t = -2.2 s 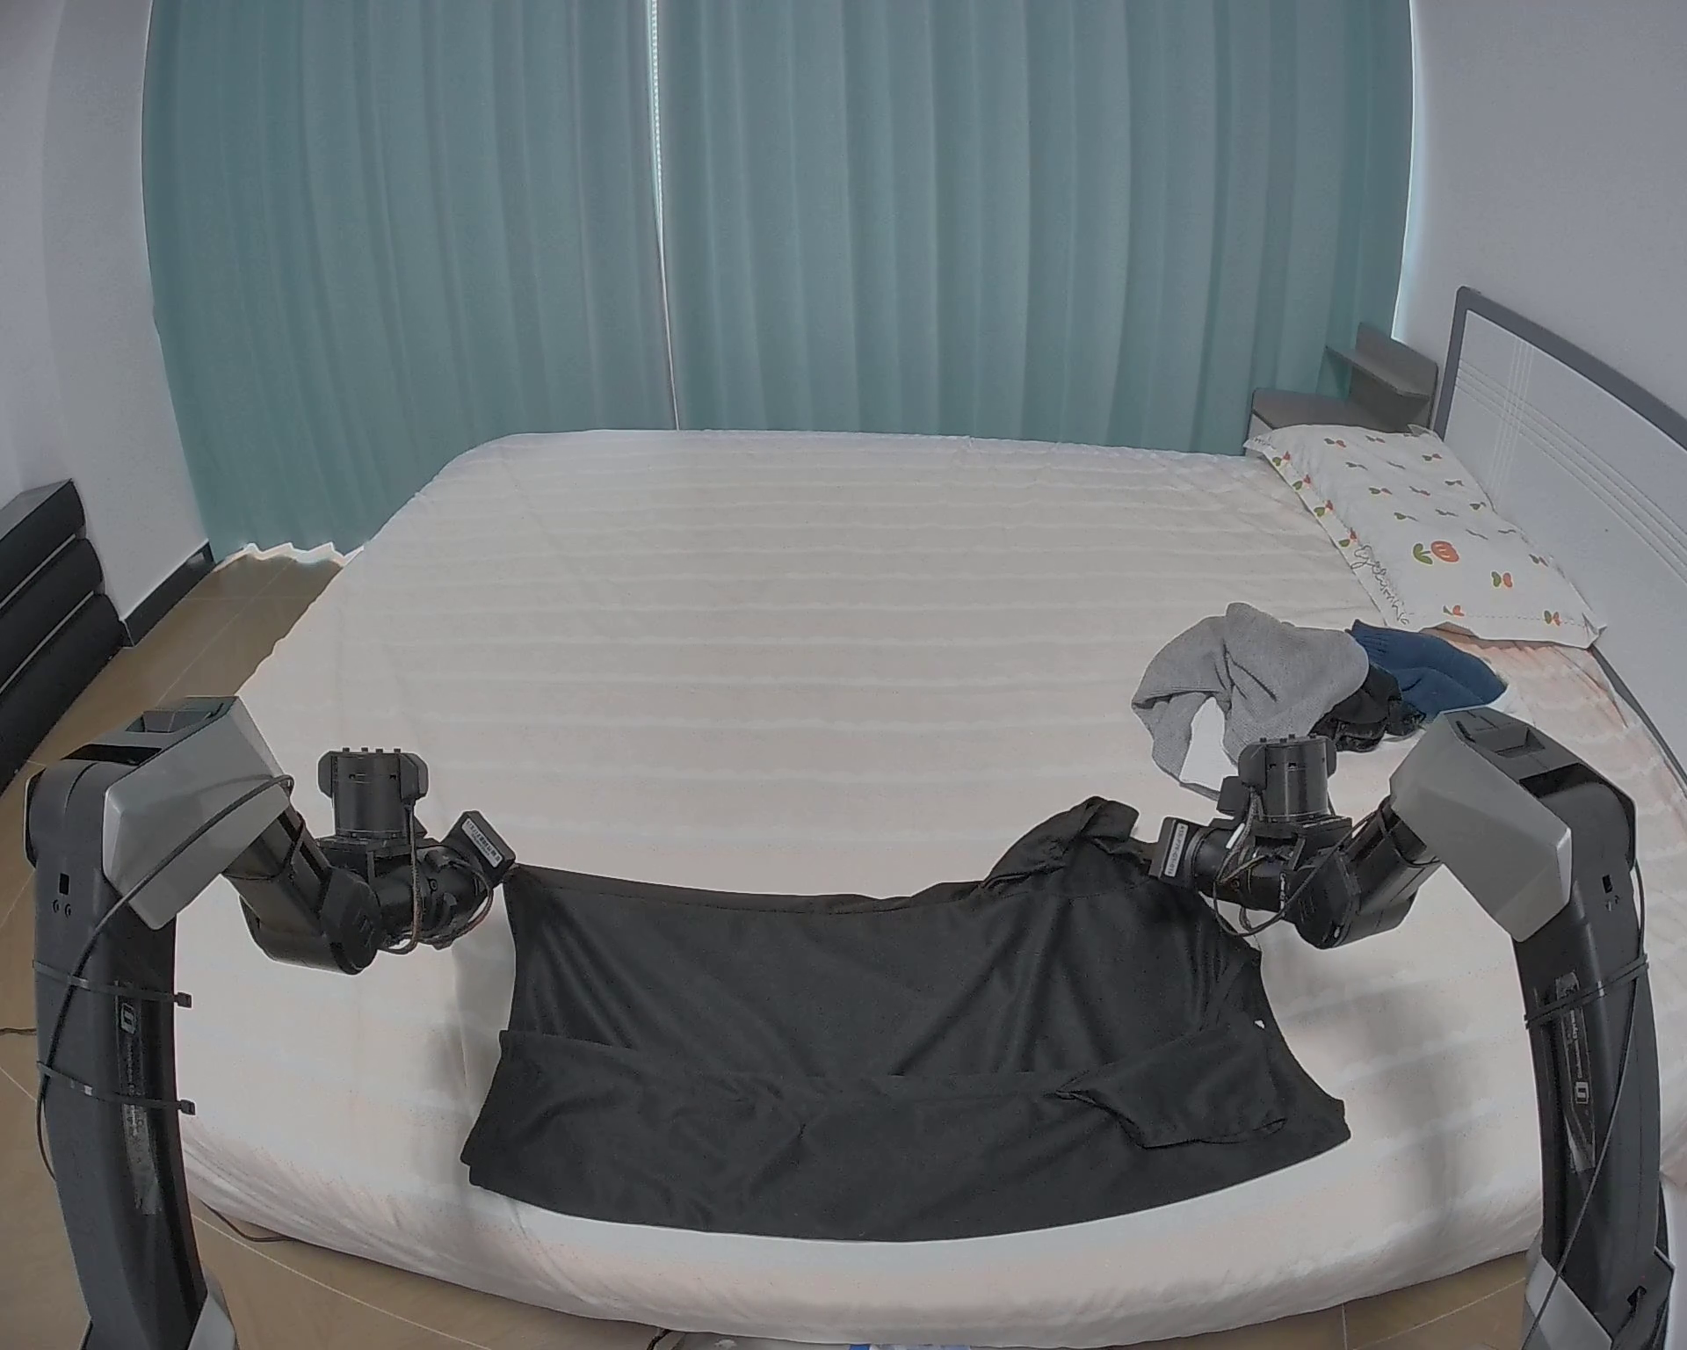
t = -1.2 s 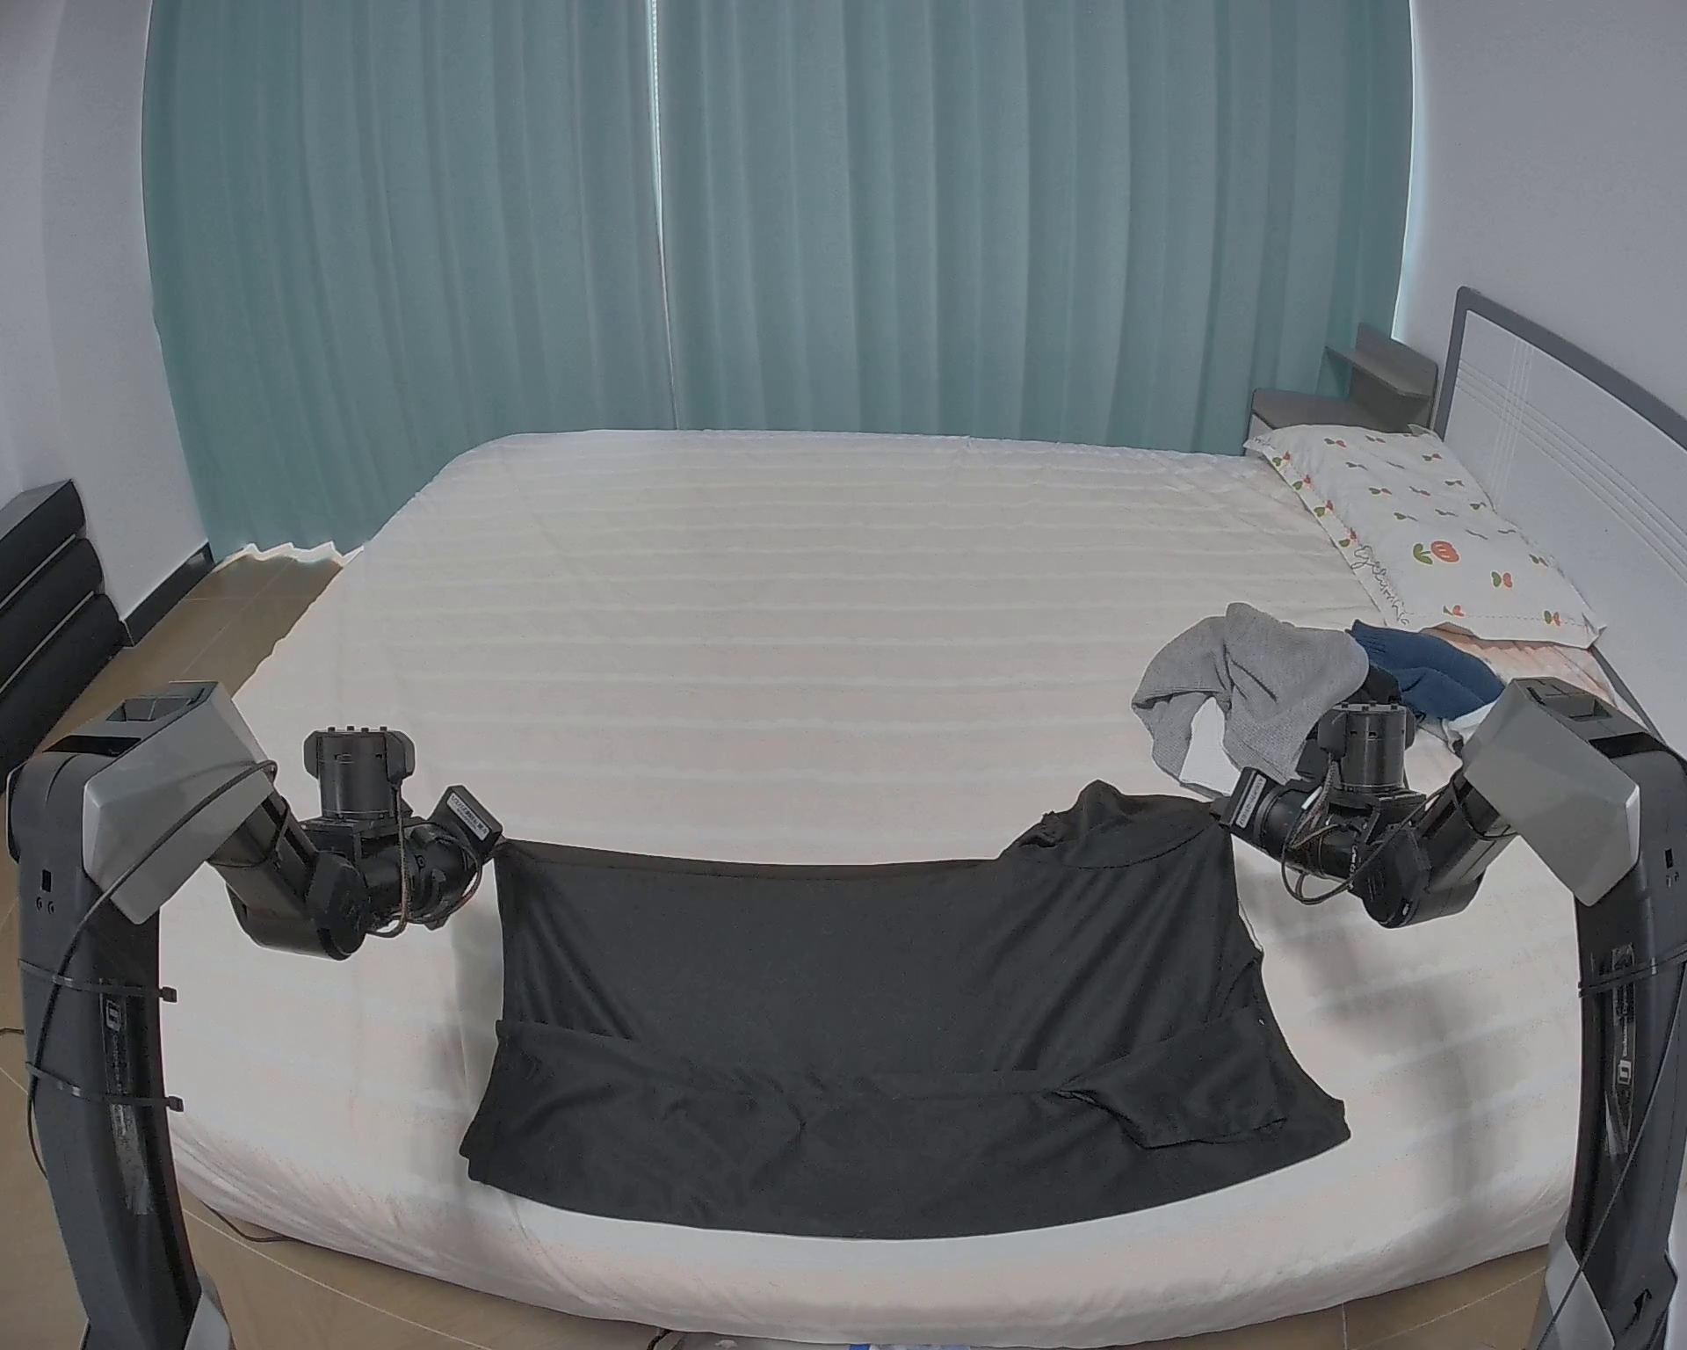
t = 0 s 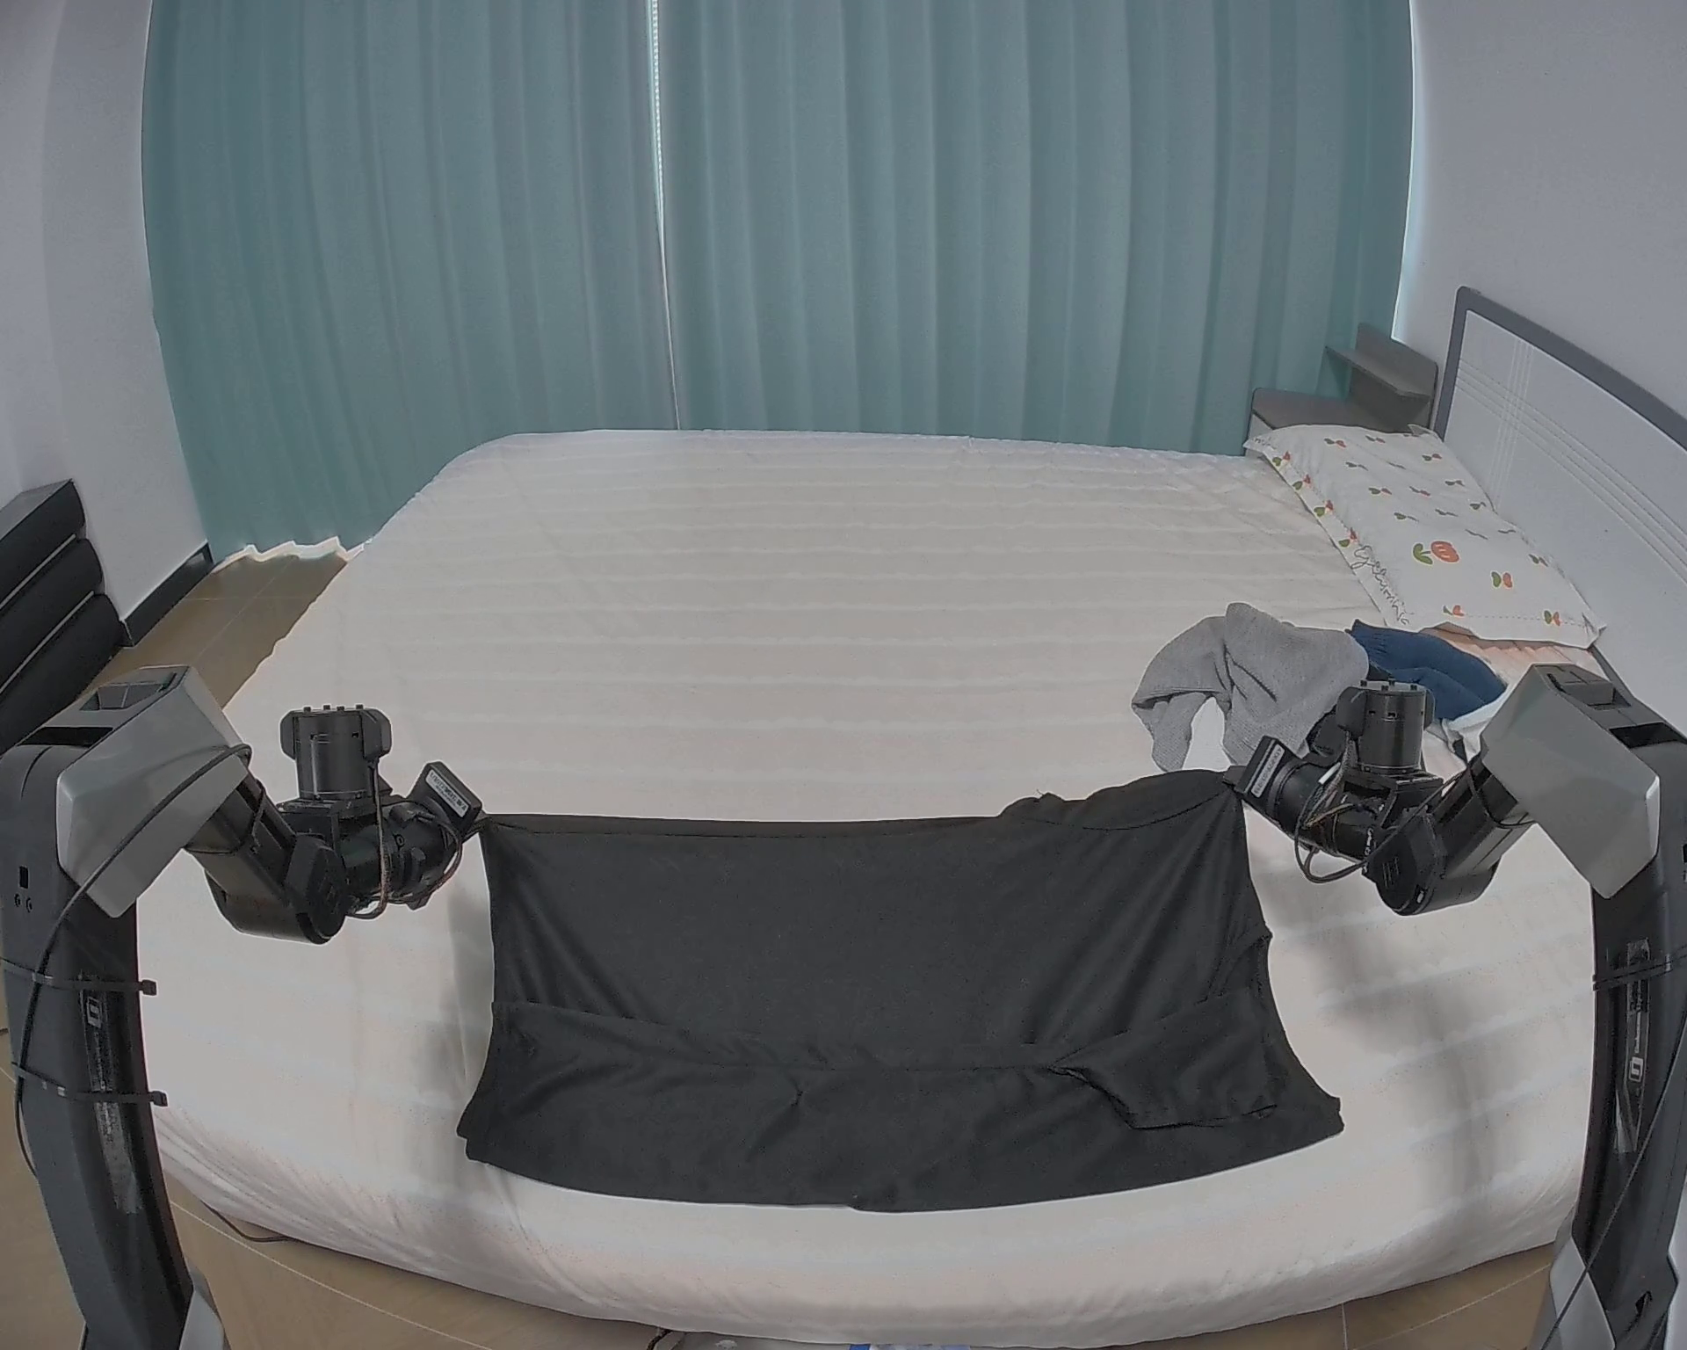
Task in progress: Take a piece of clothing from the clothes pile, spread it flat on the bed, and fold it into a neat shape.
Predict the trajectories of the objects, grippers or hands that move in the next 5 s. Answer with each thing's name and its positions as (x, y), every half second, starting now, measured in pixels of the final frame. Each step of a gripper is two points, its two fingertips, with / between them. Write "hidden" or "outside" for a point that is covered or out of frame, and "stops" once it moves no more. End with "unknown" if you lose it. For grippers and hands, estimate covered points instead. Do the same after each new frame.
black shirt: (896, 994) (896, 991) (893, 988) (891, 989) (893, 1008) (900, 1039) stops
robot's left gripper: (478, 823)/(481, 819) (473, 819)/(476, 814) (470, 812)/(473, 807) (468, 816)/(471, 811) (464, 857)/(469, 853) (465, 940)/(470, 938) (465, 996)/(471, 996) (465, 1010)/(470, 1010) (477, 1012)/(483, 1012) (441, 1015)/(527, 1010) (458, 961)/(539, 907)
robot's right gripper: (1239, 764)/(1242, 767) (1244, 762)/(1248, 765) (1247, 756)/(1250, 759) (1245, 772)/(1249, 775) (1254, 796)/(1257, 798) (1259, 897)/(1263, 899) (1253, 954)/(1257, 956) (1254, 969)/(1258, 970) (1245, 973)/(1249, 974) (1207, 958)/(1273, 976) (1216, 906)/(1283, 945)

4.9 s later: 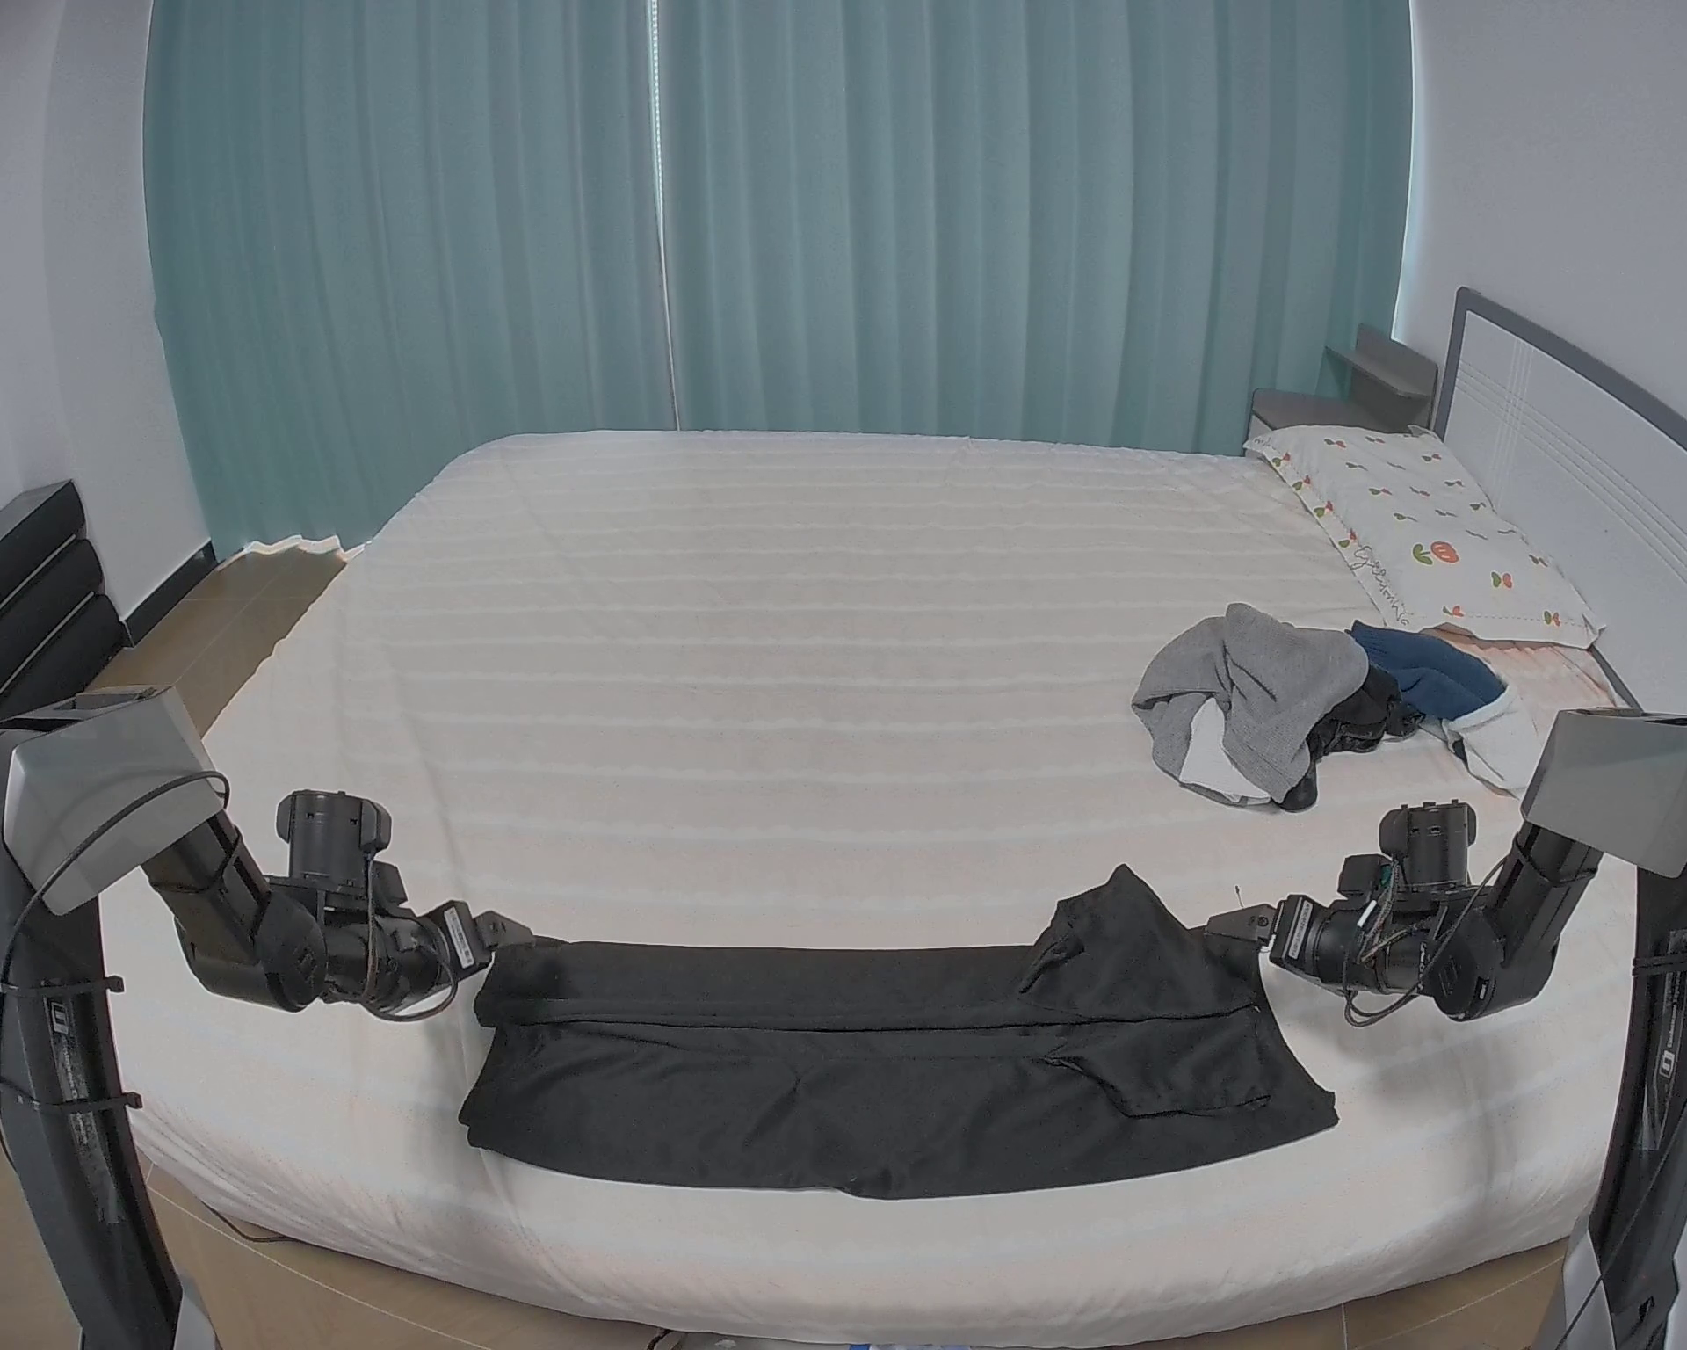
robot's left gripper: (445, 983)/(531, 941) (479, 945)/(561, 890) (505, 944)/(546, 918) (510, 933)/(515, 930) (490, 917)/(494, 913) (465, 919)/(510, 887) (442, 920)/(520, 861) stops
robot's right gripper: (1214, 915)/(1283, 949) (1219, 890)/(1283, 938) (1214, 889)/(1276, 940) (1240, 900)/(1243, 903) (1250, 887)/(1253, 890) (1225, 854)/(1278, 903) (1153, 875)/(1228, 912) (1147, 924)/(1214, 942) (1211, 968)/(1215, 969) (1225, 989)/(1229, 989) (1193, 922)/(1270, 941)

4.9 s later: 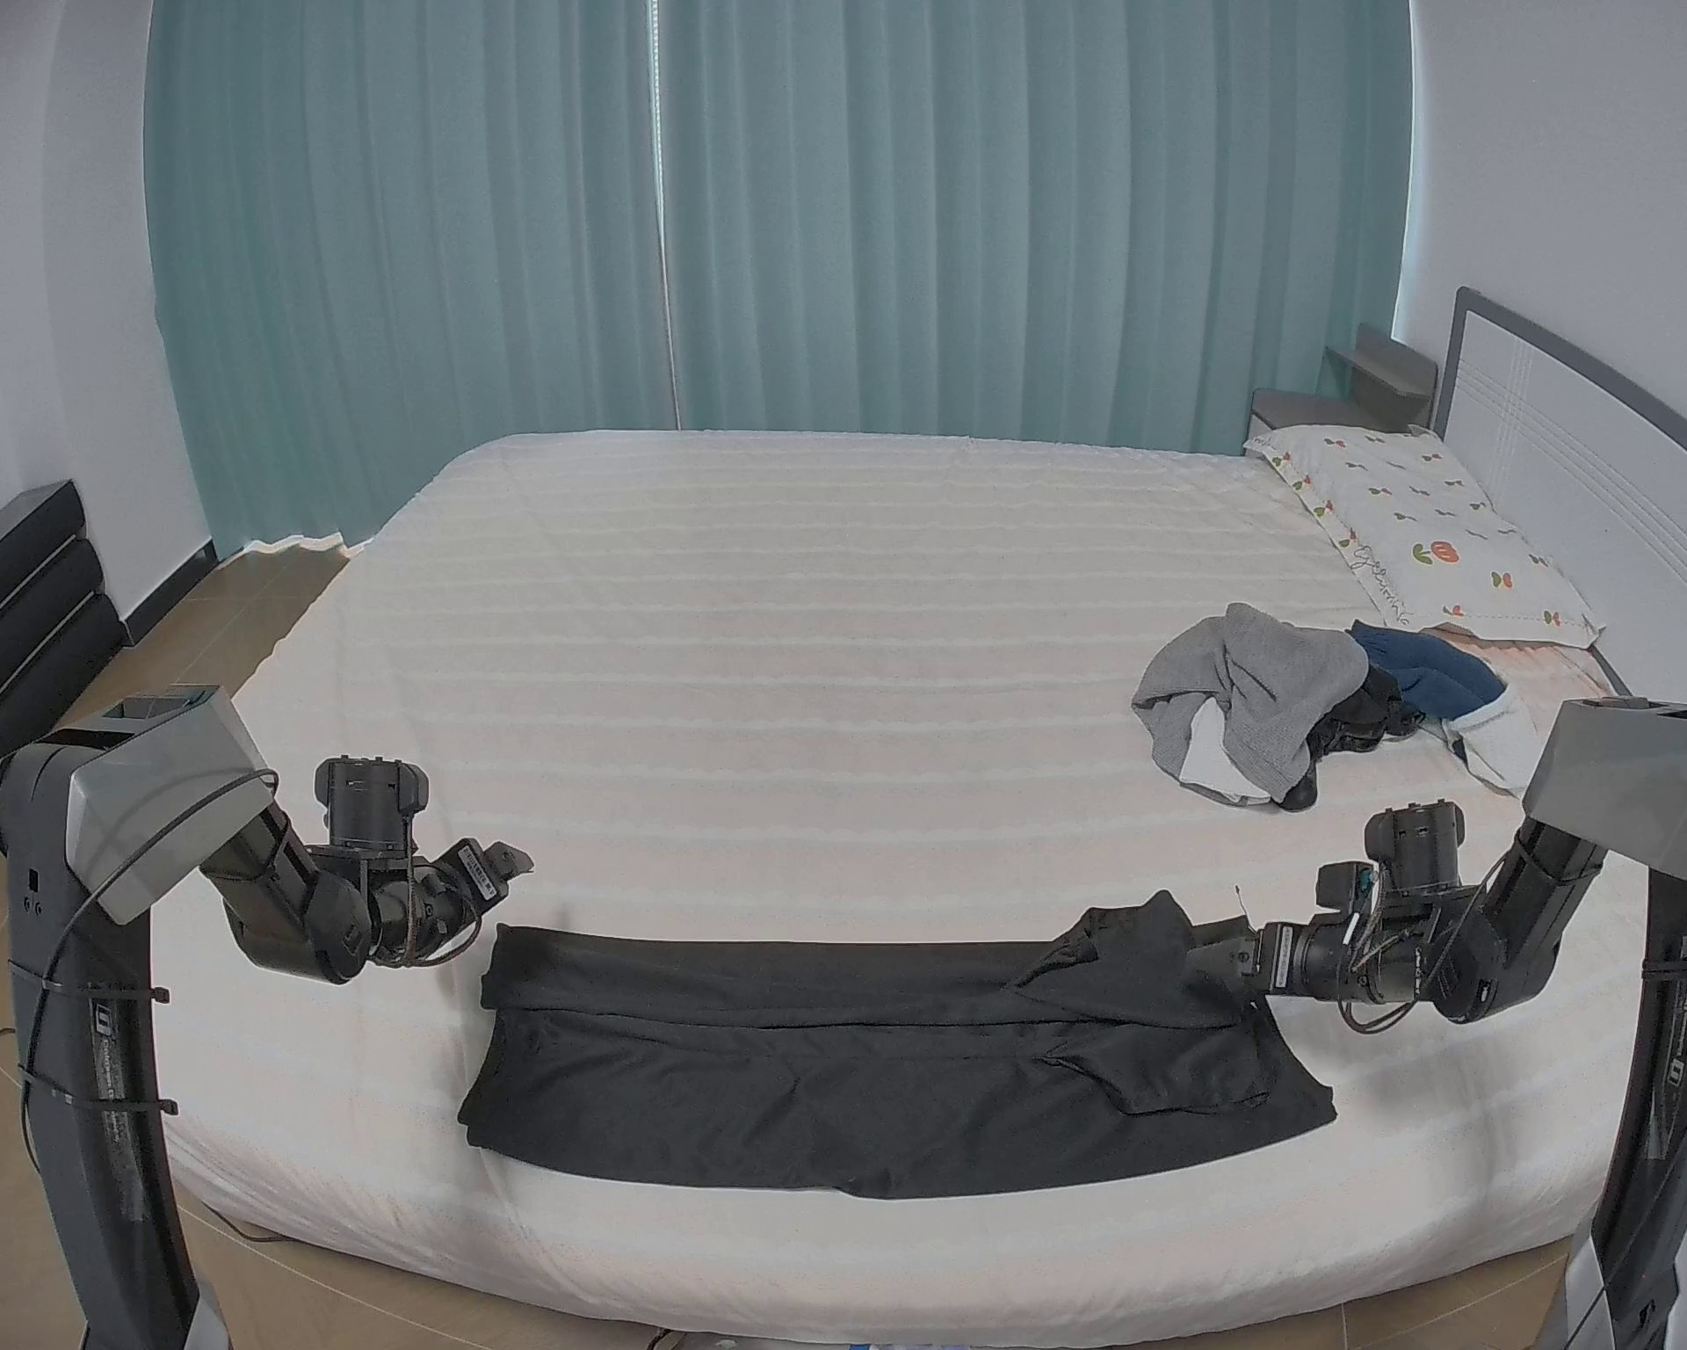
robot's left gripper: (447, 925)/(525, 866) (471, 928)/(542, 862) (480, 934)/(550, 866) stops
robot's right gripper: (1194, 948)/(1272, 956) (1126, 841)/(1208, 884) (1077, 834)/(1167, 876) (1050, 845)/(1139, 888) (1048, 847)/(1134, 897) (1048, 848)/(1131, 904) (1048, 852)/(1131, 911) (1029, 883)/(1117, 938) (993, 887)/(1083, 940) (978, 839)/(1059, 902) (1064, 826)/(1148, 883)

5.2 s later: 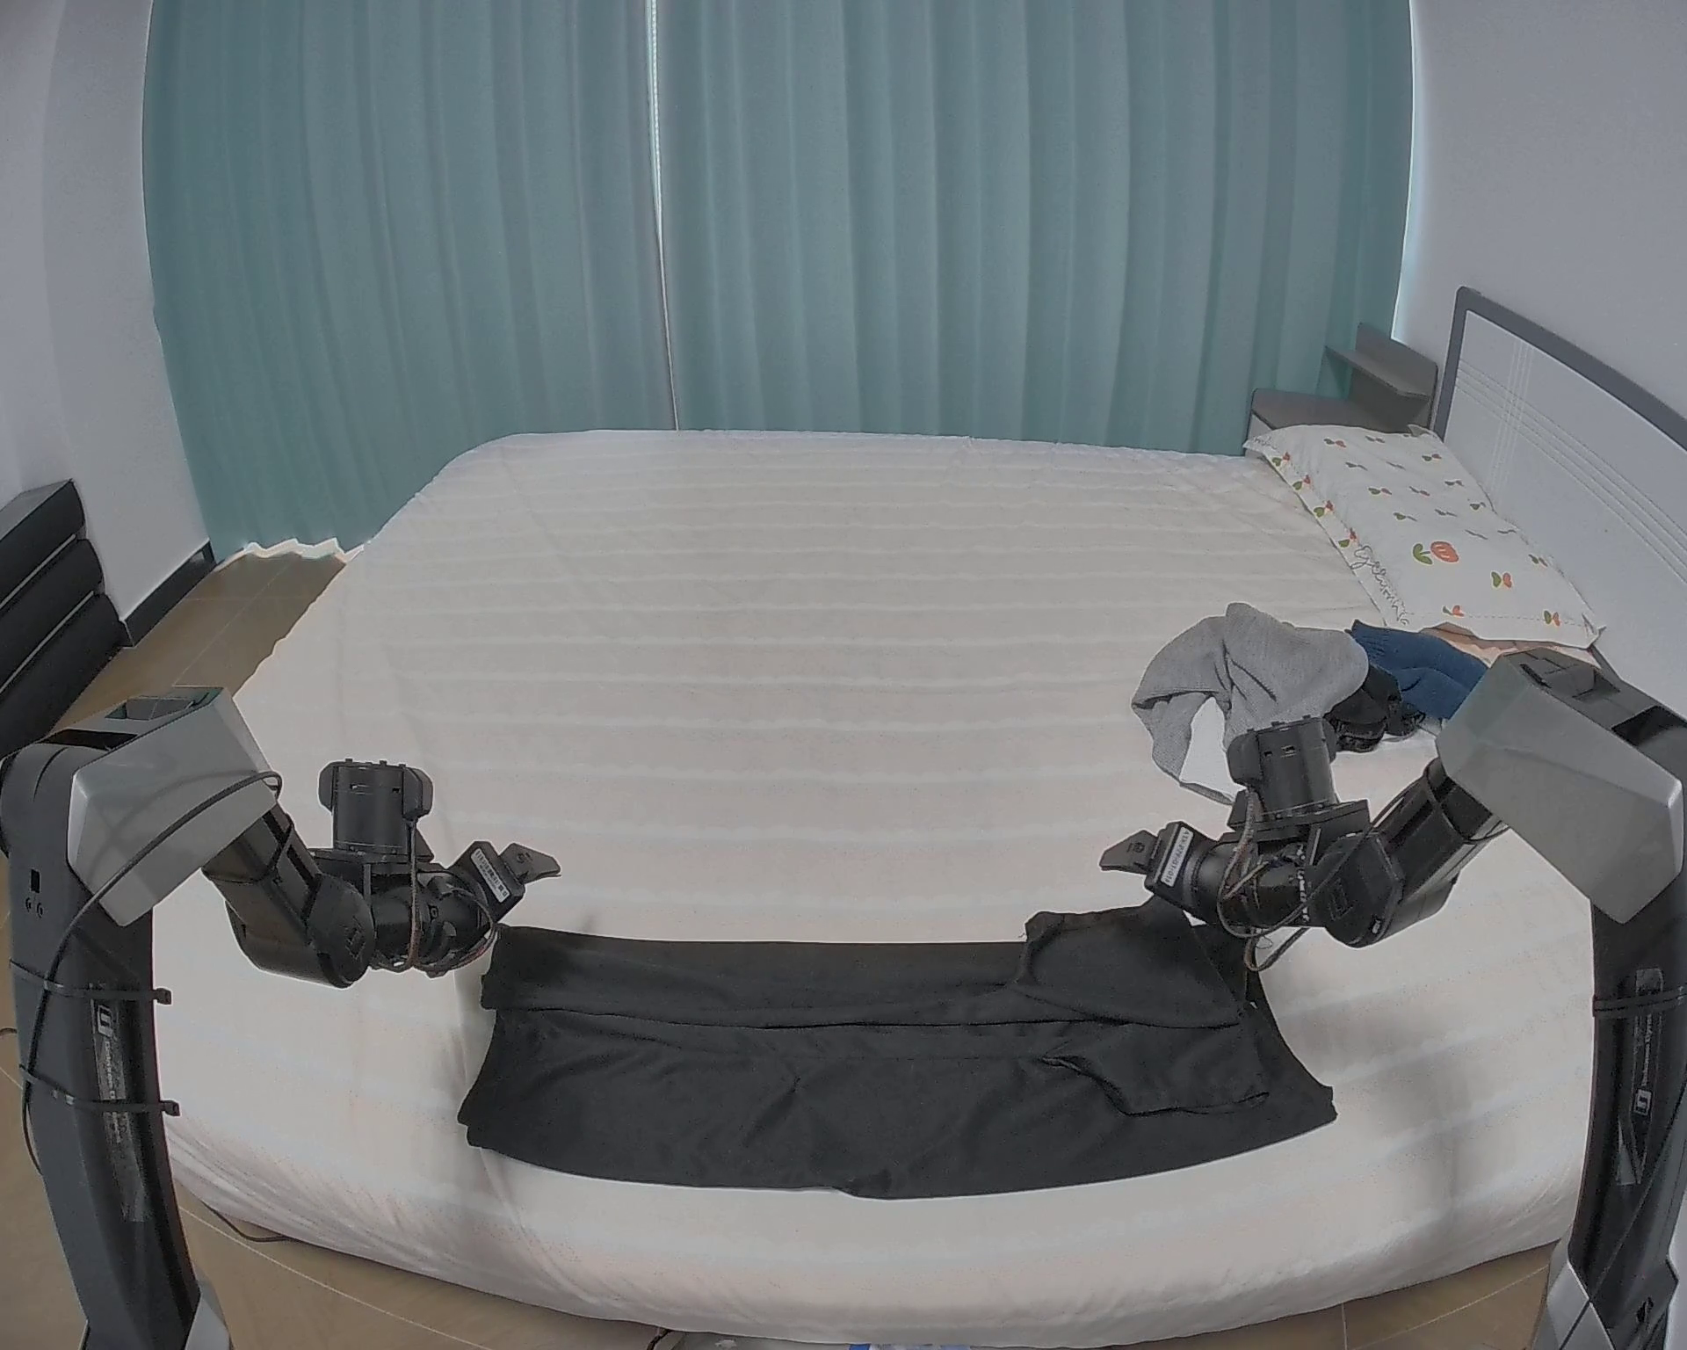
robot's left gripper: (483, 937)/(553, 870) (483, 937)/(552, 870) (482, 937)/(552, 870) (482, 938)/(552, 870) (479, 944)/(550, 877) (460, 932)/(535, 861) (483, 993)/(554, 916) (483, 1024)/(556, 951) (483, 1015)/(561, 947) (498, 992)/(539, 958) (499, 948)/(503, 943)
robot's right gripper: (1110, 848)/(1195, 898) (1133, 886)/(1221, 928) (1184, 952)/(1188, 954) (1217, 968)/(1221, 969) (1186, 931)/(1257, 972) (1180, 854)/(1252, 925) (1172, 850)/(1228, 939) (1171, 887)/(1225, 976) (1169, 898)/(1224, 985) (1167, 901)/(1226, 986) (1165, 951)/(1239, 1022)

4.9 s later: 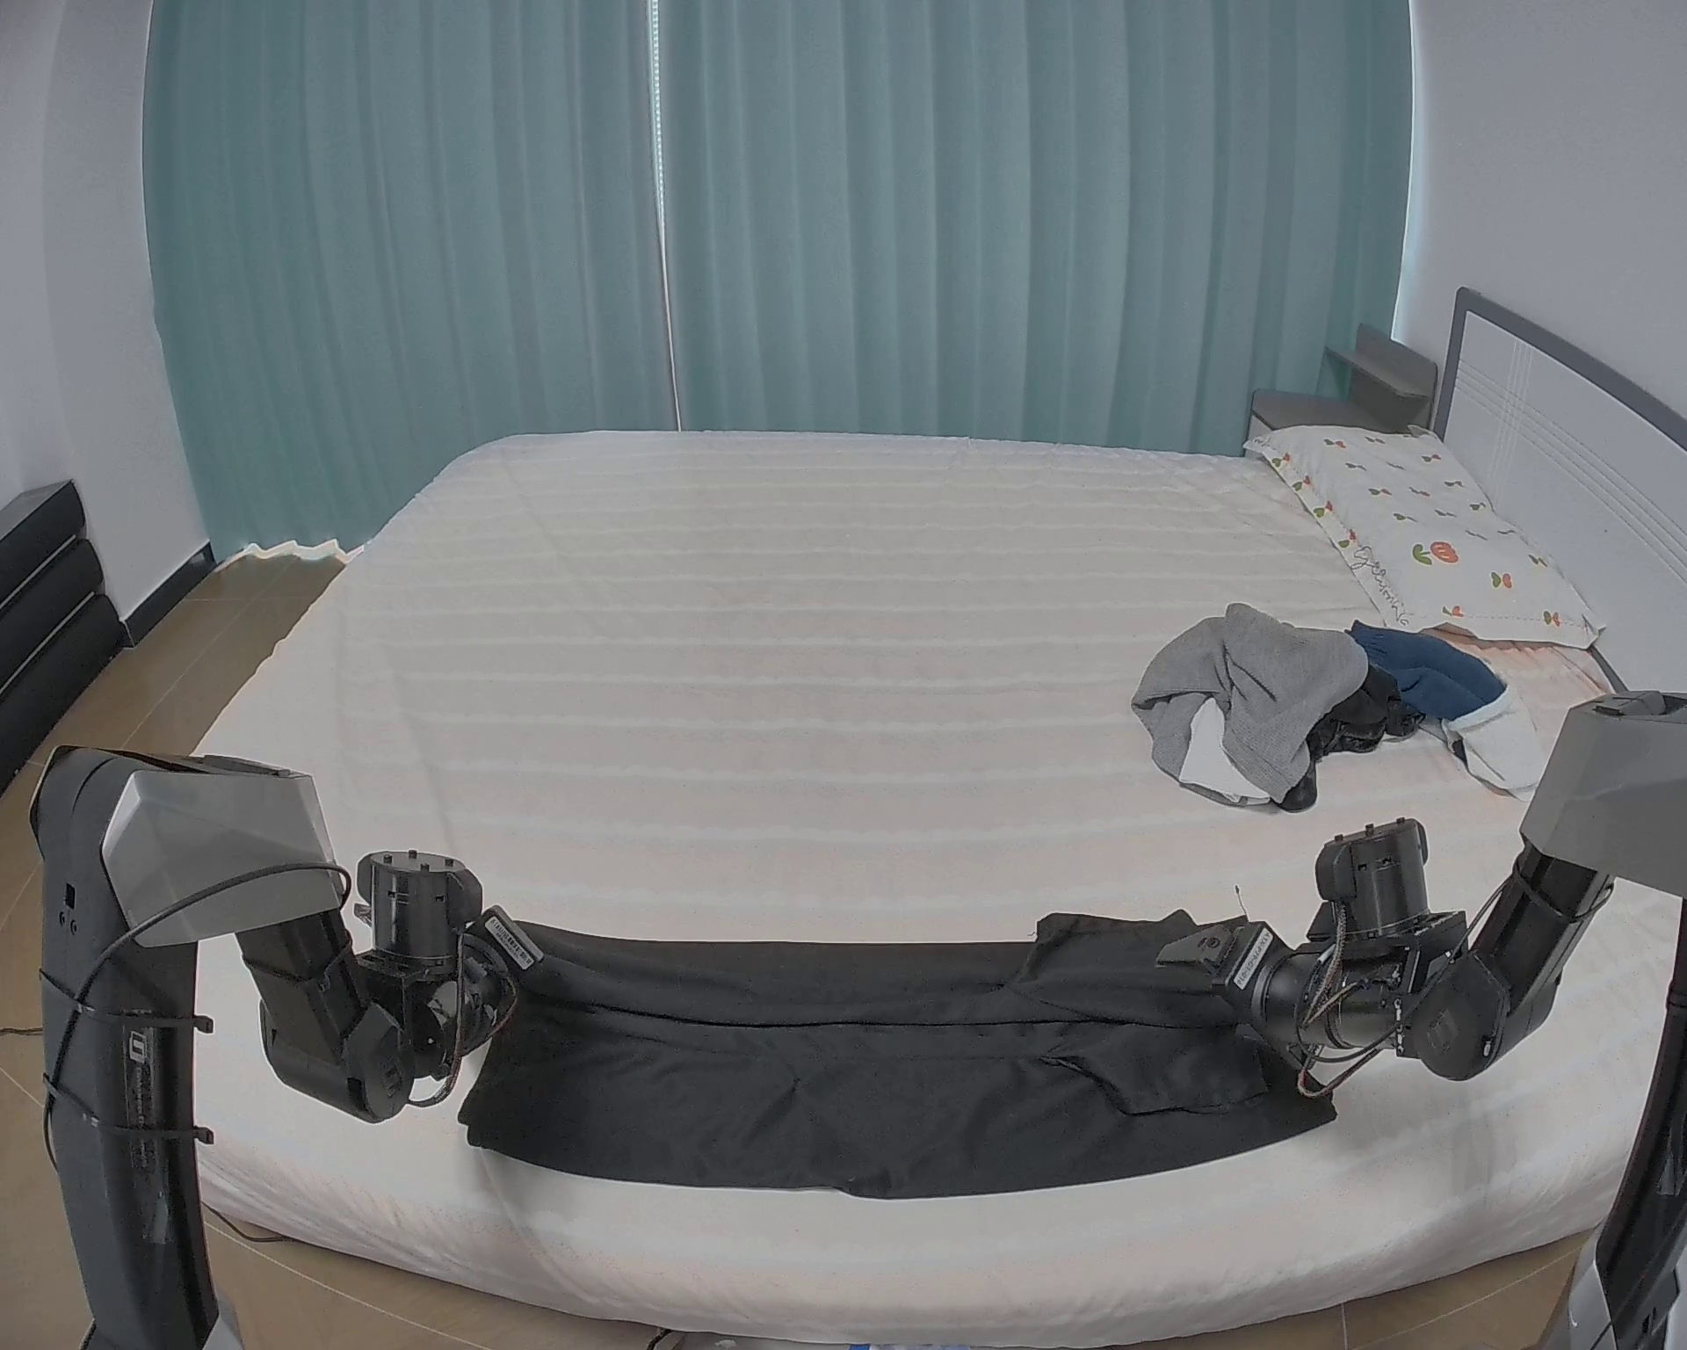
black shirt: (899, 1052) (899, 1052) (899, 1052) (899, 1052) (891, 1028) (898, 1043) (902, 1052) (901, 1048) (900, 1028) stops
robot's left gripper: (500, 951)/(504, 947) (496, 929)/(500, 924) (496, 927)/(499, 922) (496, 926)/(500, 921) (484, 874)/(487, 869) (481, 961)/(485, 957) (482, 1012)/(495, 1003) (457, 1017)/(539, 957) (455, 994)/(537, 931) (474, 1059)/(539, 979) (477, 1068)/(543, 988)
robot's right gripper: (1168, 945)/(1240, 1017) (1142, 959)/(1217, 1027) (1147, 941)/(1220, 1009) (1185, 971)/(1189, 975) (1209, 854)/(1212, 859) (1222, 936)/(1226, 939) (1202, 962)/(1236, 987) (1217, 889)/(1284, 957) (1211, 875)/(1276, 949) (1157, 959)/(1219, 1039) (1137, 986)/(1206, 1057)

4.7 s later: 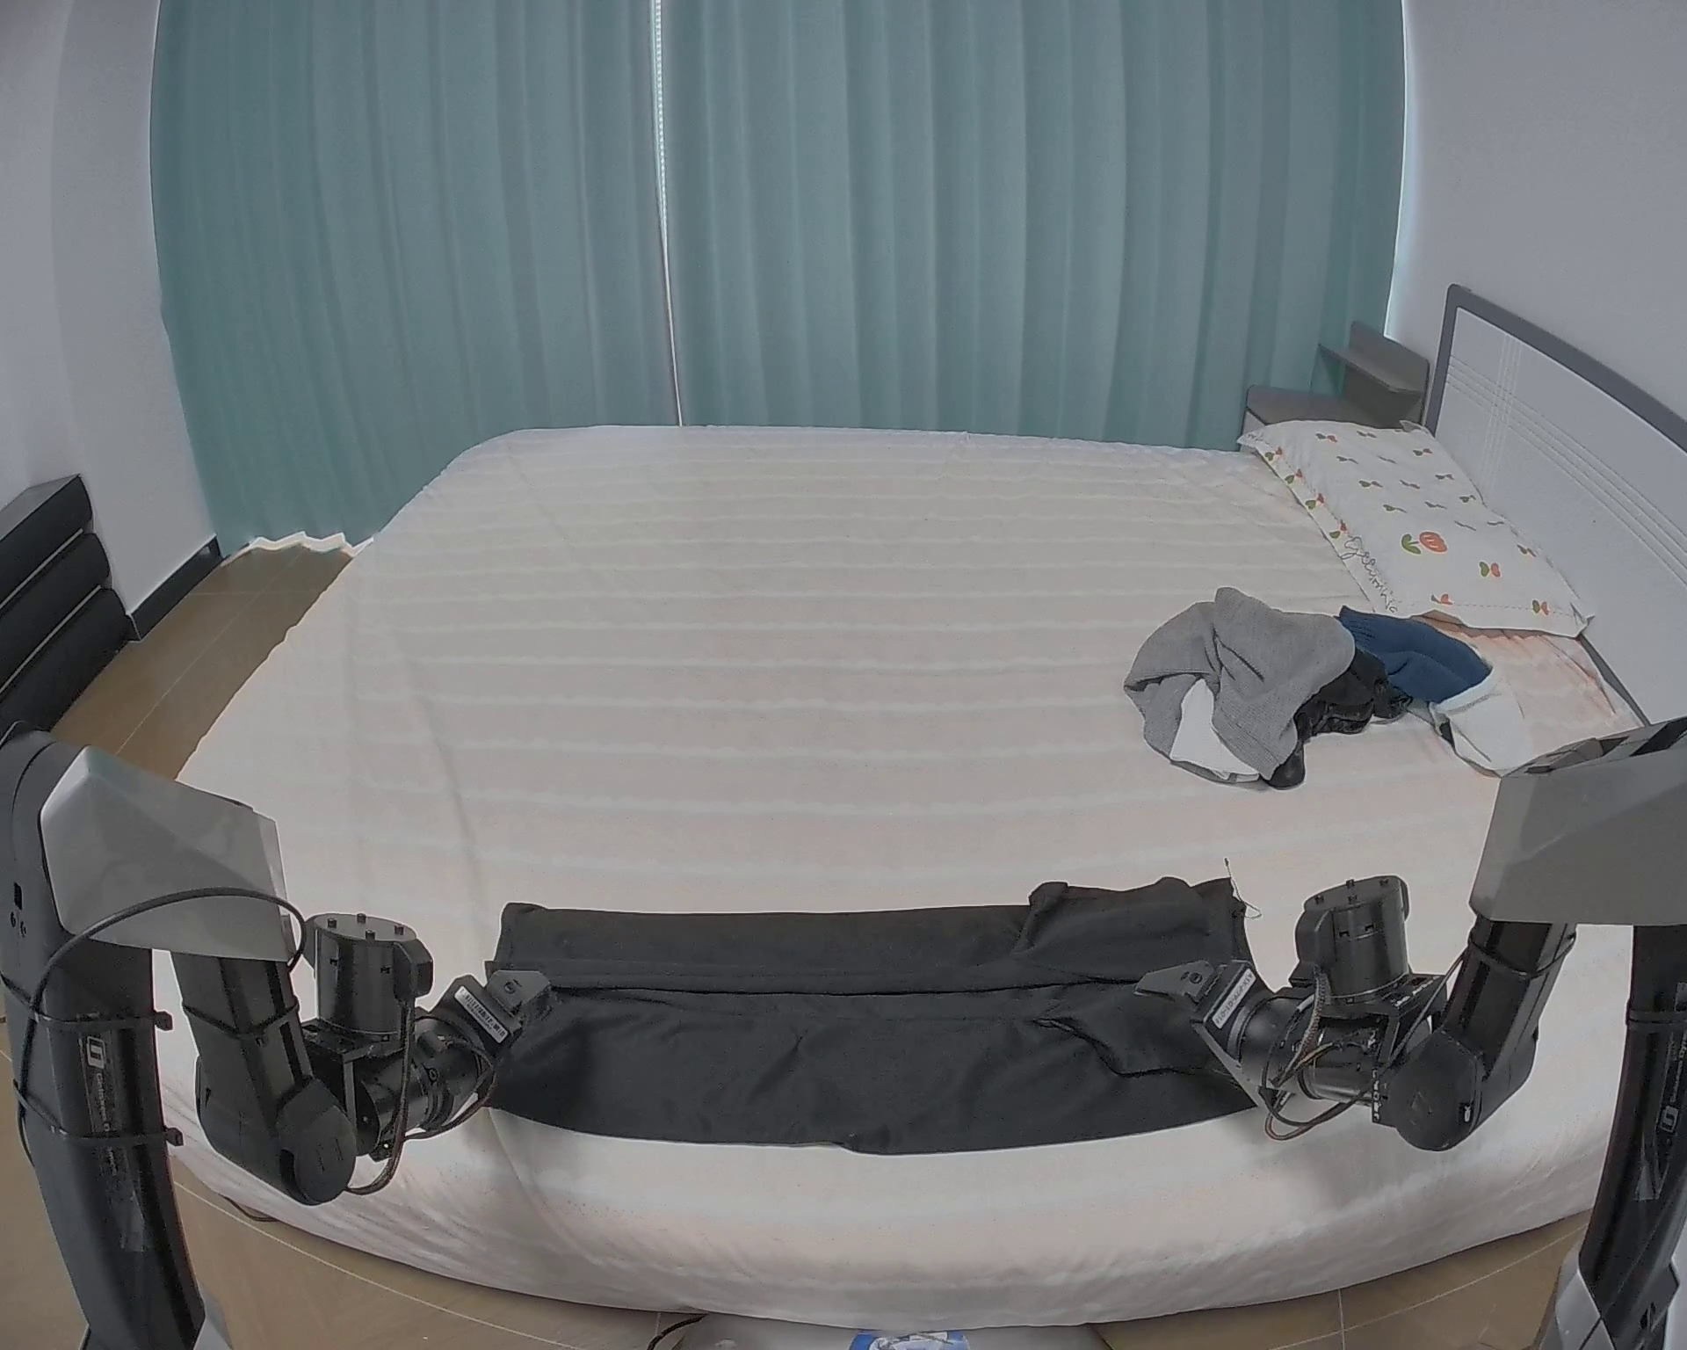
robot's left gripper: (476, 1065)/(542, 985) (477, 1069)/(544, 989) (477, 1070)/(544, 990) (477, 1069)/(544, 989) (477, 1069)/(543, 988) (471, 1057)/(540, 981) (467, 1060)/(549, 1005) (481, 1088)/(486, 1085) (466, 1095)/(482, 1086) (426, 1061)/(501, 996) (469, 962)/(549, 911)
robot's right gripper: (1148, 972)/(1212, 1050) (1136, 997)/(1209, 1065) (1126, 991)/(1200, 1055) (1167, 1028)/(1171, 1032) (1182, 1046)/(1187, 1051) (1160, 995)/(1231, 1065) (1176, 989)/(1246, 1060) (1192, 982)/(1259, 1055) (1195, 985)/(1261, 1058) (1224, 957)/(1281, 1036) (1244, 943)/(1293, 1026)

